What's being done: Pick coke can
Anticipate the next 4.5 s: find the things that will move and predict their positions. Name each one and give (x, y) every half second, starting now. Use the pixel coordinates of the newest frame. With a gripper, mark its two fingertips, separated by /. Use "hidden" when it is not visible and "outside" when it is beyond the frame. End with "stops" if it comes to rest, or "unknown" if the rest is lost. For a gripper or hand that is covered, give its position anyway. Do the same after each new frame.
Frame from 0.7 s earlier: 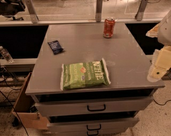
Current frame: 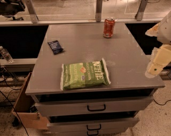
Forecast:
robot gripper: (148, 76)/(146, 33) (139, 63)/(141, 26) (130, 50)/(136, 18) (123, 41)/(133, 13) (122, 41)/(133, 14) (116, 39)/(132, 16) (109, 35)/(128, 18) (104, 34)/(121, 20) (102, 33)/(114, 22) (101, 31)/(108, 24)

